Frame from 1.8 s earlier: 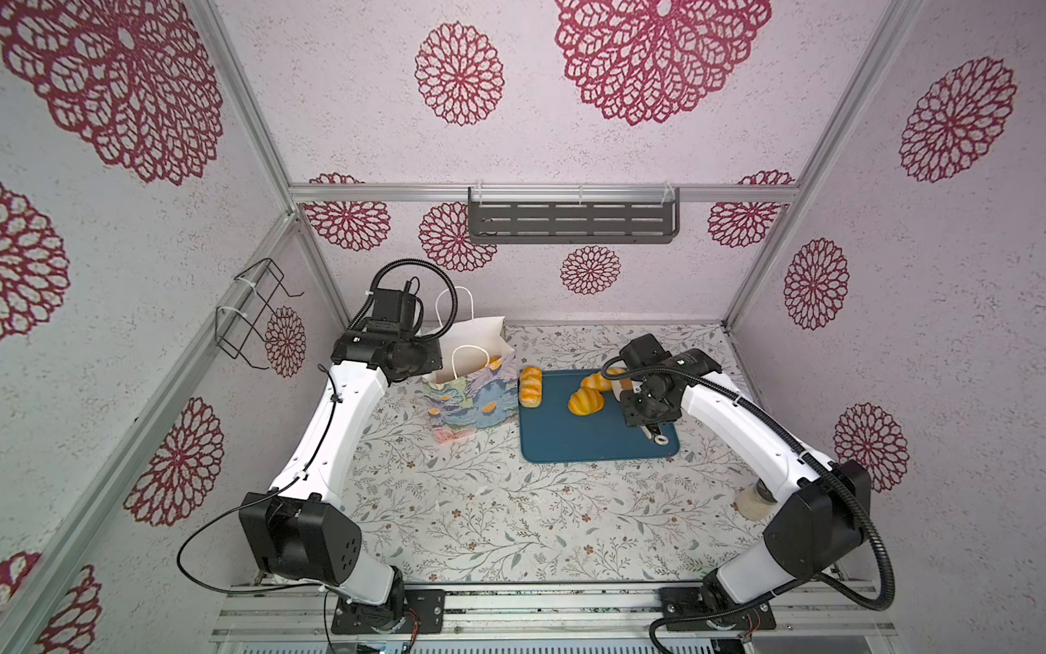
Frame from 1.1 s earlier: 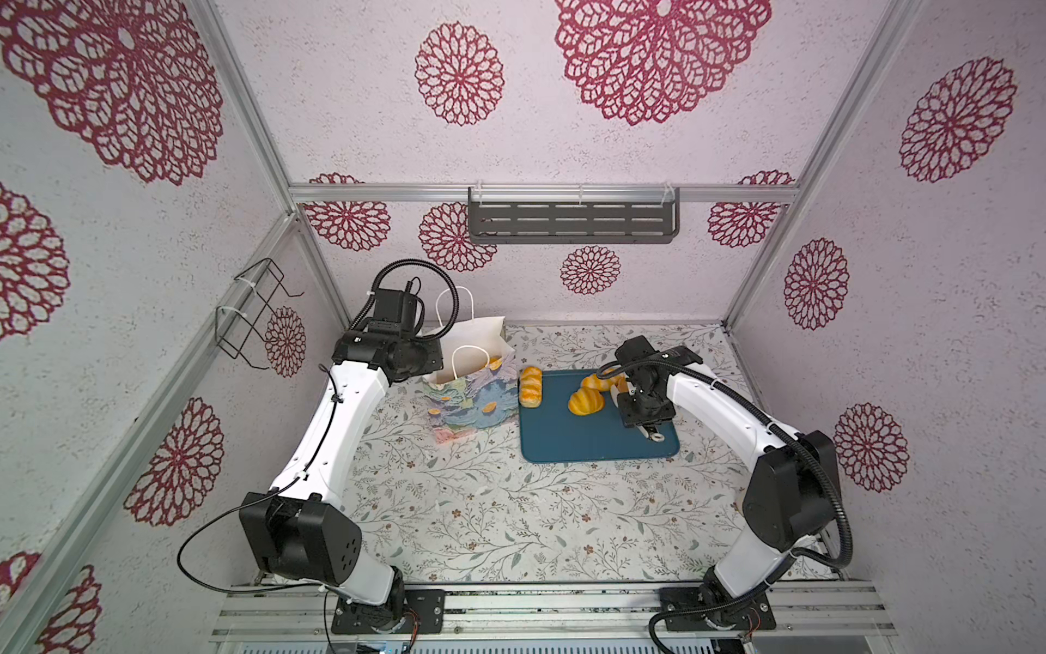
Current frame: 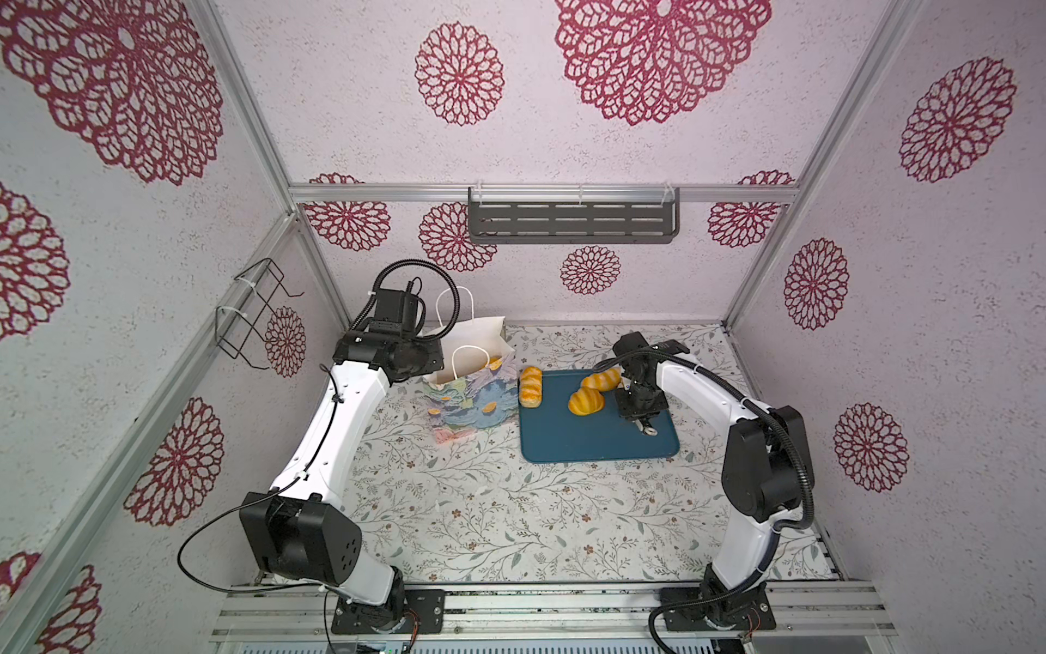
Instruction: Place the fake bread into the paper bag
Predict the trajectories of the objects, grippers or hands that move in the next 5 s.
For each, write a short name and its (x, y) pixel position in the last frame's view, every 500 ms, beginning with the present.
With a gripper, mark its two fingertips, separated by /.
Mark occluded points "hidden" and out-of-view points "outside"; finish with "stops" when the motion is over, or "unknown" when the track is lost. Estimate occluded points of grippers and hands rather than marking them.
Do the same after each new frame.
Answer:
oval bread roll: (626, 383) (626, 383) (627, 383) (631, 381) (635, 379) (638, 378) (632, 371) (615, 359) (593, 343) (579, 326) (555, 318)
white-tipped tongs: (634, 405) (634, 405) (638, 409) (643, 413) (646, 414) (647, 414) (643, 411) (632, 406) (615, 395) (601, 380) (579, 372)
robot's right gripper: (629, 418)/(640, 416) (628, 416)/(637, 415) (631, 420)/(640, 419) (633, 424)/(642, 424) (634, 423)/(643, 423) (634, 422)/(643, 423) (630, 416)/(639, 418) (617, 410)/(625, 410) (597, 397)/(606, 397) (583, 381)/(592, 380) (561, 374)/(570, 372)

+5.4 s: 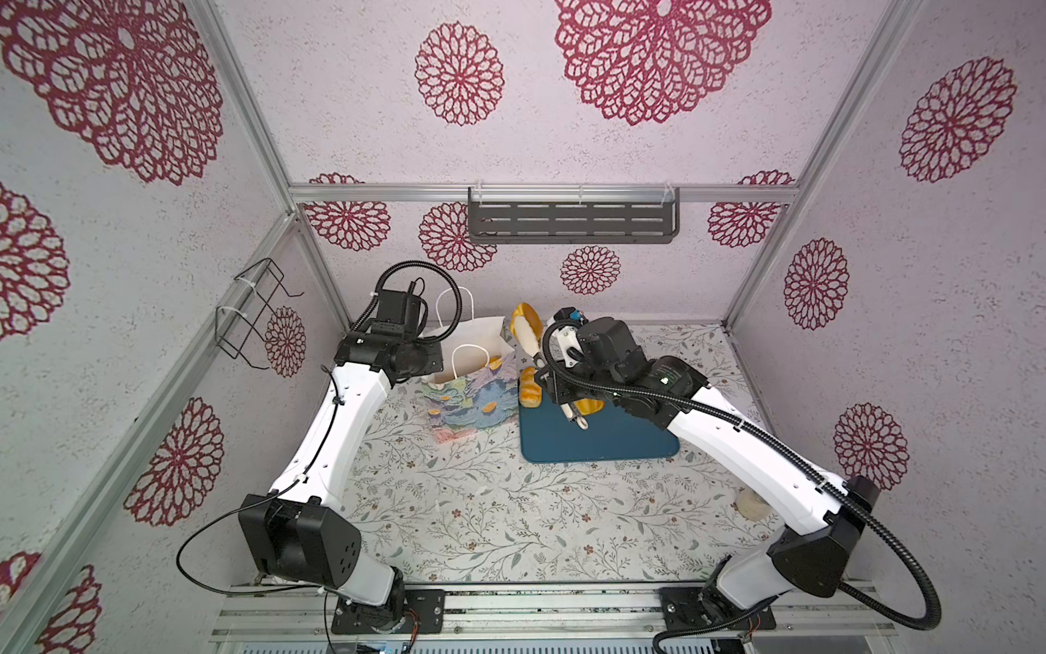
oval bread roll: (526, 322) (499, 324) (481, 333) (469, 344) (463, 358) (446, 381) stops
white-tipped tongs: (552, 374) (528, 375) (512, 378) (501, 379) (500, 379) (499, 378) (507, 371) (538, 370) (570, 374) (587, 385) (594, 400)
robot's right gripper: (535, 378)/(544, 376) (512, 379)/(521, 377) (491, 380)/(500, 378) (488, 388)/(496, 386) (483, 385)/(492, 382) (483, 386)/(498, 381) (491, 378)/(507, 373) (522, 375)/(538, 370) (555, 375)/(572, 372) (583, 386)/(600, 386) (582, 397)/(599, 398)

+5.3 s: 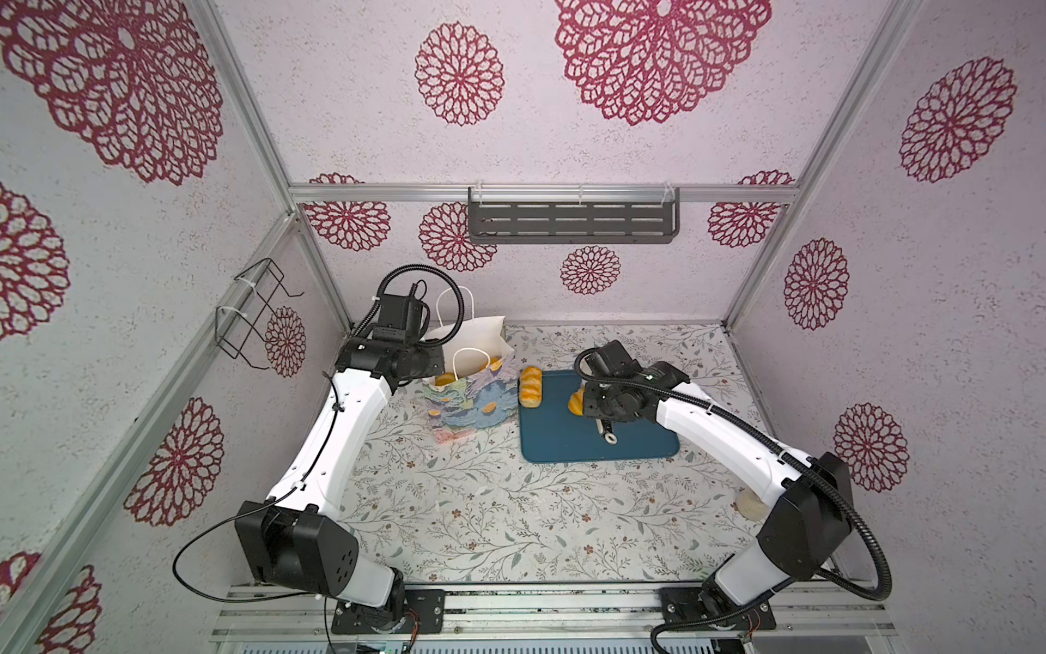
white-tipped tongs: (598, 409) (595, 411) (590, 415) (586, 417) (582, 416) (580, 415) (579, 417) (580, 419) stops
robot's right gripper: (587, 405)/(605, 408) (582, 407)/(599, 412) (576, 415)/(593, 419) (574, 416)/(590, 421) (572, 418)/(589, 423) (571, 418)/(588, 422) (572, 419)/(588, 422) (576, 422)/(586, 424) (581, 429)/(589, 431) (576, 421)/(585, 423) (576, 410)/(584, 412)

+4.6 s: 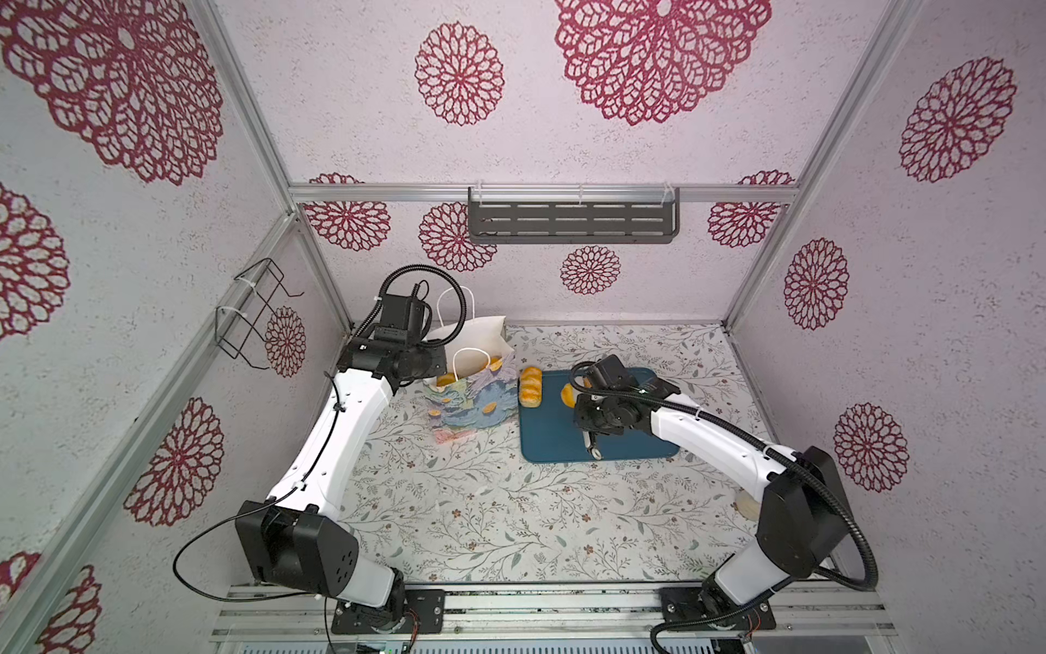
round striped bun: (579, 394) (576, 382) (574, 368) (574, 353) (571, 340) (550, 332) (527, 324) (507, 327) (489, 332) (474, 339) (468, 346)
white-tipped tongs: (588, 420) (587, 413) (586, 404) (588, 393) (588, 384) (572, 376) (553, 367) (536, 368) (520, 372) (505, 376) (499, 379)
robot's right gripper: (576, 419)/(584, 422) (575, 409)/(583, 411) (571, 402)/(579, 404) (575, 390)/(582, 391) (571, 384)/(579, 386) (558, 369)/(565, 370) (537, 366)/(545, 366) (518, 371)/(525, 371) (500, 376)/(507, 376) (486, 381)/(494, 381) (482, 385)/(493, 383)

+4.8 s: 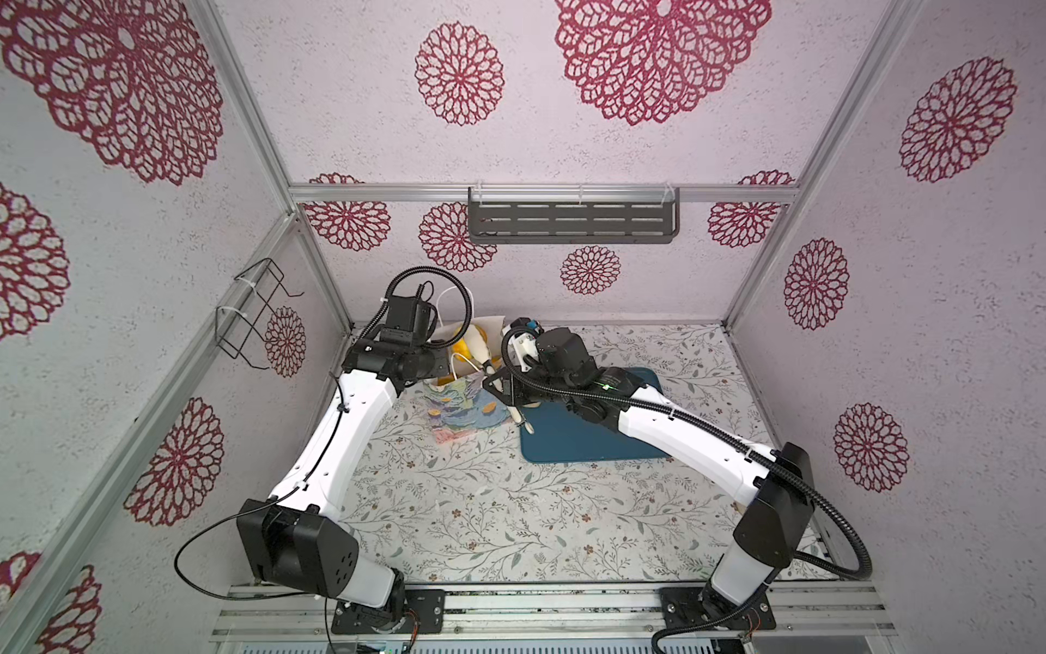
round striped bun: (467, 345) (469, 347) hidden (489, 368) stops
white-tipped tongs: (499, 379) (500, 378) (509, 370) (532, 360) (561, 371) (593, 379) (608, 389) stops
robot's right gripper: (483, 385)/(491, 384) (482, 383)/(495, 381) (489, 373)/(504, 371) (513, 364)/(528, 362) (544, 373)/(559, 373) (585, 374)/(600, 379) (595, 385)/(611, 390) stops

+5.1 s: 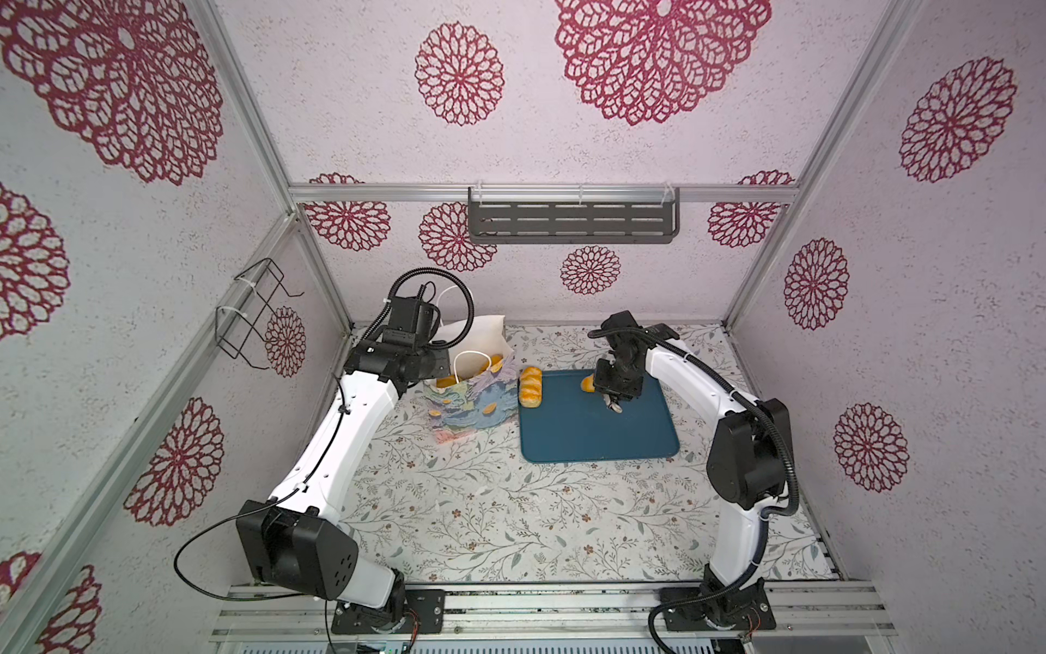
tapered golden croissant: (600, 381) (600, 381) (600, 381) (600, 381) (600, 381) (600, 379) (601, 382) (605, 389) (606, 381) (603, 360) (584, 342)
white-tipped tongs: (611, 389) (611, 388) (610, 387) (610, 386) (611, 388) (610, 390) (613, 396) (621, 409) (621, 411) (618, 401) (601, 389)
robot's right gripper: (598, 391)/(613, 396) (595, 399)/(610, 403) (598, 388)/(612, 392) (598, 390)/(612, 395) (598, 391)/(612, 396) (602, 391)/(610, 394) (604, 398)/(611, 401) (610, 408)/(617, 412) (611, 410)/(618, 415) (604, 397)/(609, 401) (584, 390)/(590, 392)

